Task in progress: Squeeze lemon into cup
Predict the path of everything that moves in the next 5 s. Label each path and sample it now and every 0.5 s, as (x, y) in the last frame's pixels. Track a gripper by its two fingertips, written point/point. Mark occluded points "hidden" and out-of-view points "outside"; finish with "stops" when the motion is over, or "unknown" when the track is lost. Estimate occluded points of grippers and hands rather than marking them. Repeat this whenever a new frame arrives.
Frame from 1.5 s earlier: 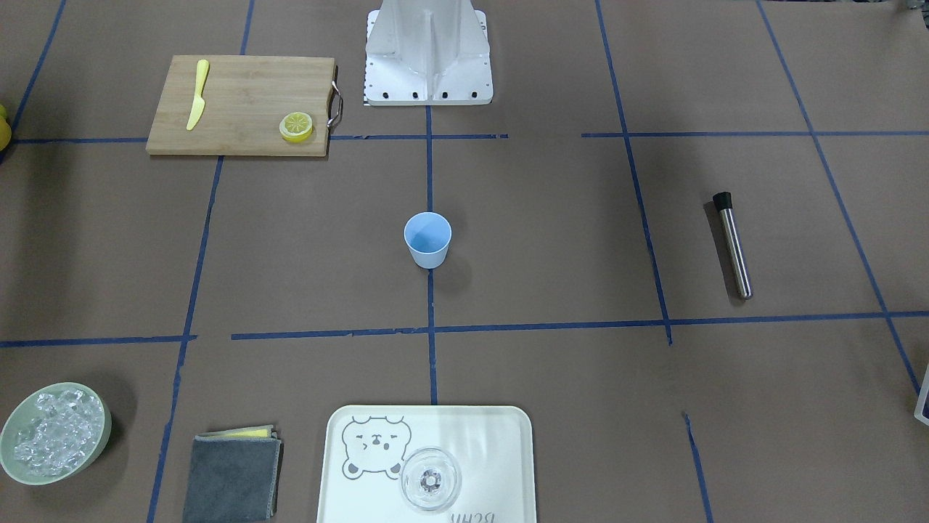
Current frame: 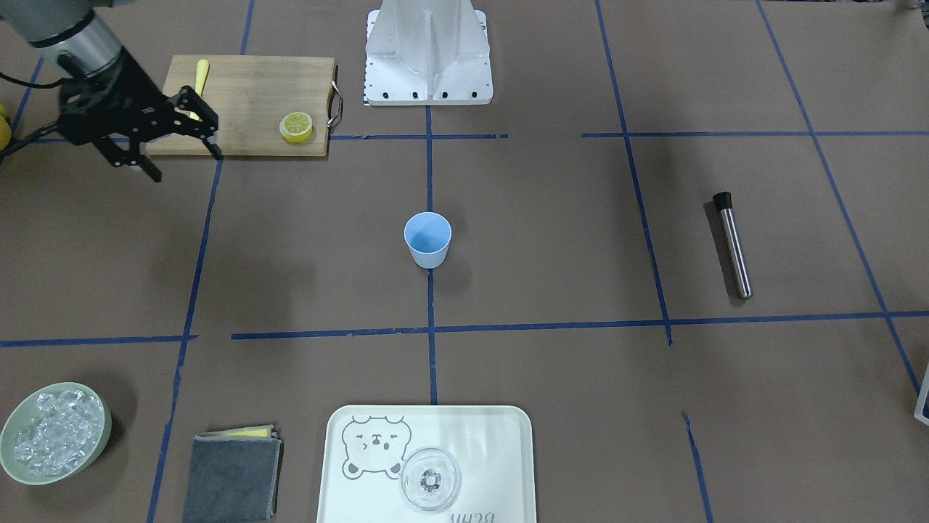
robot's right gripper: (216, 160)/(160, 180) (312, 131)/(260, 142) (331, 113)/(282, 118) (318, 115)/(270, 121) (325, 118)/(280, 125) (318, 120)/(277, 126) stops

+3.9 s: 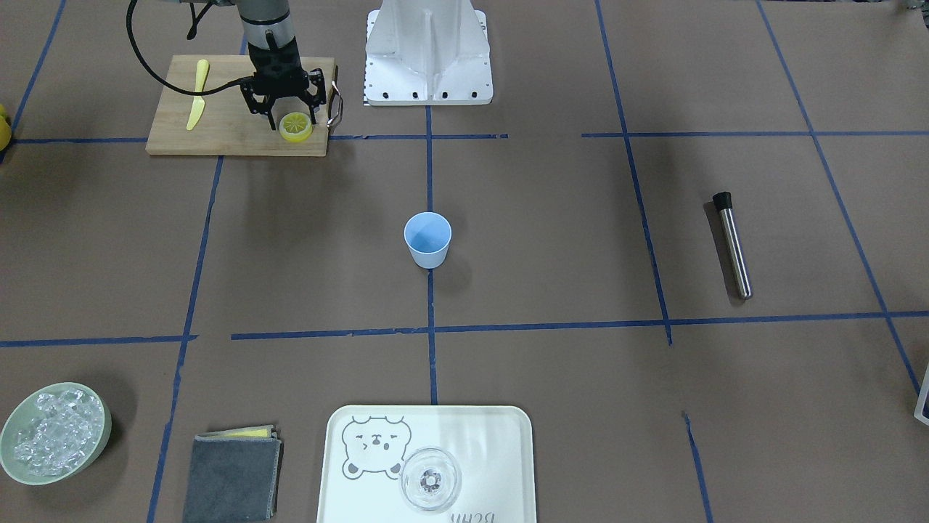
lemon slice: (296, 125) (296, 124) (295, 124) (295, 124) (294, 120) (293, 117) (293, 112) (307, 112) (330, 123) (352, 162) (393, 195)
robot's right gripper: (312, 122)/(275, 128) (312, 122)/(276, 127) (311, 122)/(276, 127) (310, 123)/(280, 127) (309, 123)/(281, 127) (310, 121)/(281, 126) (308, 112)/(278, 117) (318, 112)/(287, 116) (349, 122)/(315, 126) (369, 162)/(334, 165) (405, 192)/(370, 194)

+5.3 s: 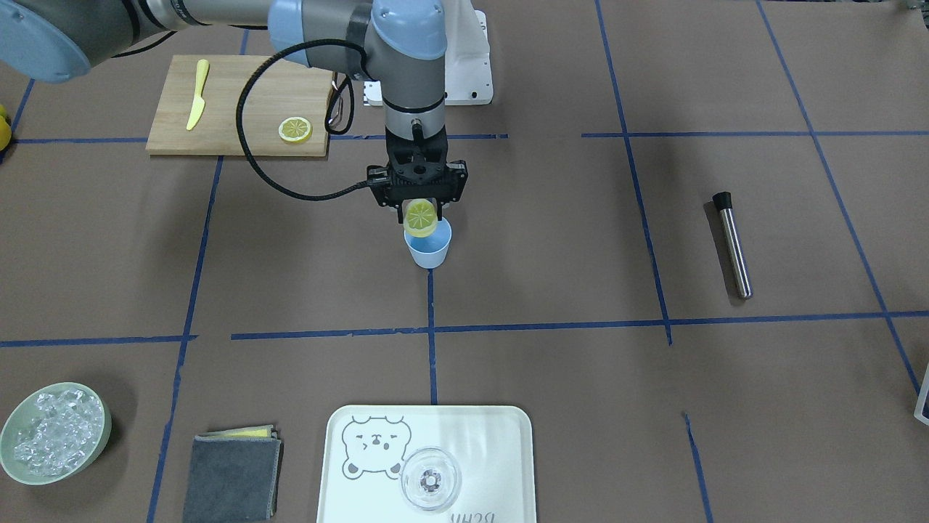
lemon slice: (420, 216) (427, 228) (428, 239) (428, 248) stops
robot's left gripper: outside outside outside outside outside/(875, 219) (814, 240)/(775, 242) (775, 258)/(747, 258) (768, 274)/(739, 269) stops
robot's right gripper: (436, 217)/(402, 220) (444, 228)/(411, 230) (451, 223)/(403, 227) (413, 225)/(358, 234) (272, 251)/(211, 266) (185, 246)/(121, 262) (170, 245)/(105, 262) stops

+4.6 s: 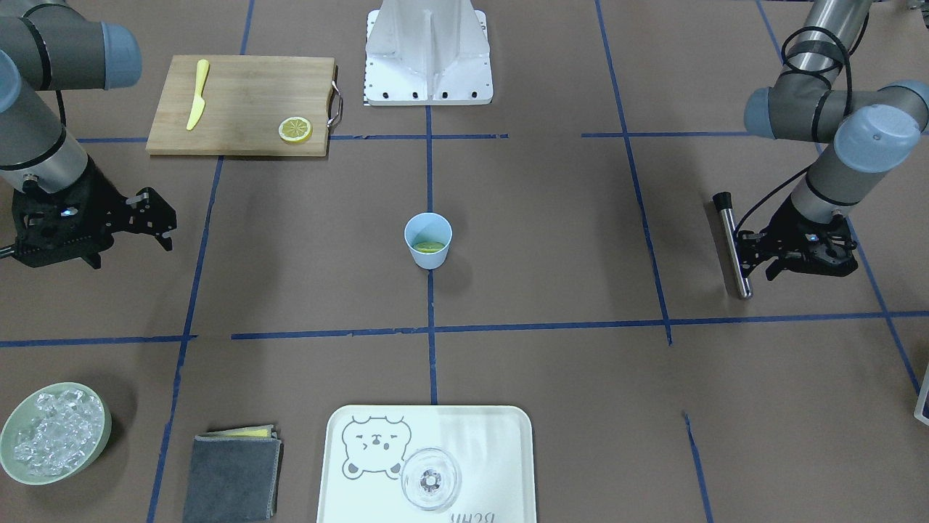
steel muddler with black tip: (733, 244) (733, 244) (733, 244) (733, 244) (733, 244) (733, 244) (733, 244) (732, 245) (732, 245) (715, 243) (686, 234)
robot's left gripper: (765, 277)/(741, 274) (764, 277)/(740, 275) (762, 277)/(739, 275) (758, 276)/(735, 274) (752, 274)/(729, 273) (749, 274)/(726, 272) (748, 273)/(727, 272) (747, 273)/(728, 272) (743, 272)/(725, 271) (736, 271)/(721, 269) (693, 270)/(677, 265)
robot's right gripper: (169, 247)/(103, 264) (168, 247)/(102, 264) (167, 247)/(102, 264) (168, 247)/(102, 264) (167, 248)/(101, 264) (168, 247)/(102, 264) (167, 246)/(101, 263) (167, 247)/(101, 263) (167, 247)/(101, 263) (166, 247)/(100, 263) (147, 246)/(79, 264)

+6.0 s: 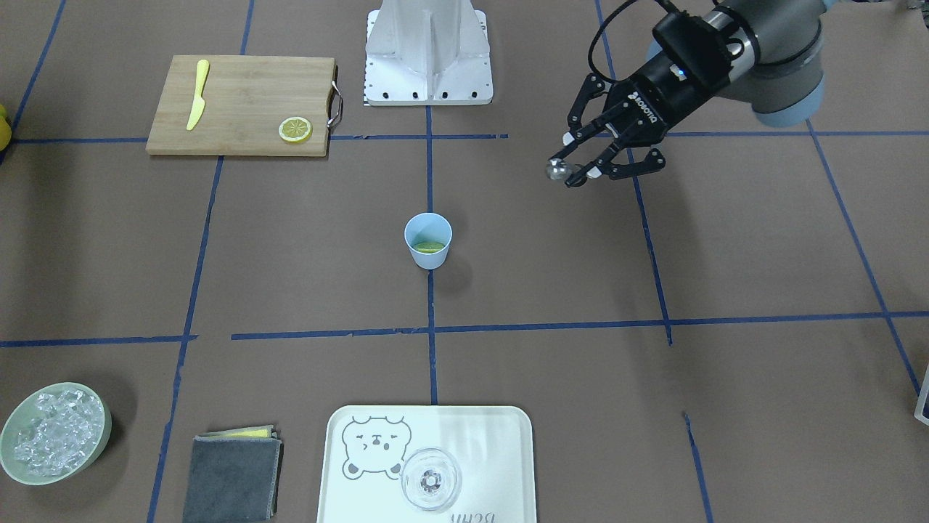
steel muddler with black tip: (560, 170) (448, 144) (421, 136) (409, 144) (415, 169) (421, 194) (424, 209) (427, 224) (429, 213) (431, 202) (432, 191)
robot's left gripper: (561, 185)/(547, 167) (429, 138)/(421, 121) (392, 114)/(385, 97) (407, 152)/(398, 135) (413, 180)/(404, 164) (414, 193)/(404, 178) (416, 211)/(406, 196) (421, 224)/(410, 210) (417, 219)/(407, 205) (400, 196)/(389, 179) (429, 202)/(416, 185)

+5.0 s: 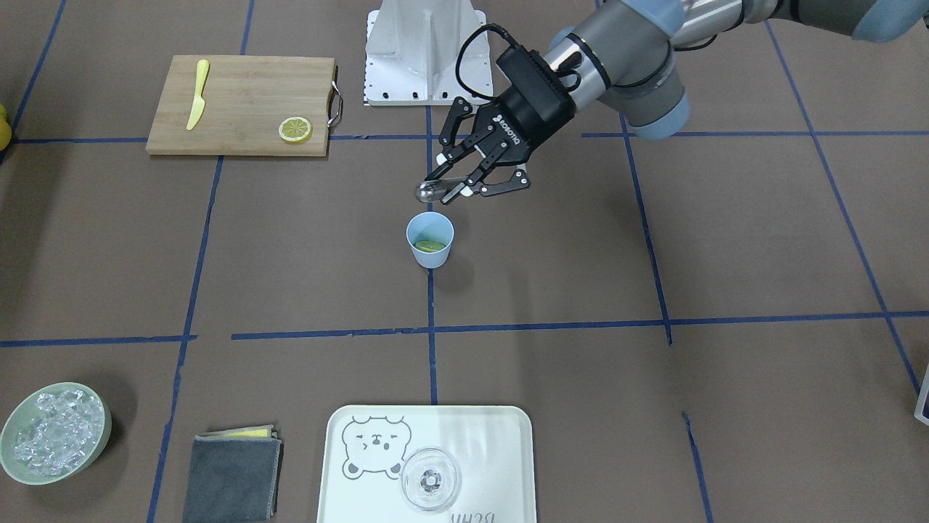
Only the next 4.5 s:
steel muddler with black tip: (433, 190) (532, 196) (632, 201) (685, 207) (686, 215) (688, 223) stops
robot's left gripper: (437, 203)/(424, 186) (597, 216)/(583, 204) (682, 221)/(668, 215) (701, 243)/(687, 242) (700, 257)/(687, 257) (694, 257)/(680, 255) (708, 255)/(670, 249) (745, 258)/(697, 248) outside/(874, 241) outside

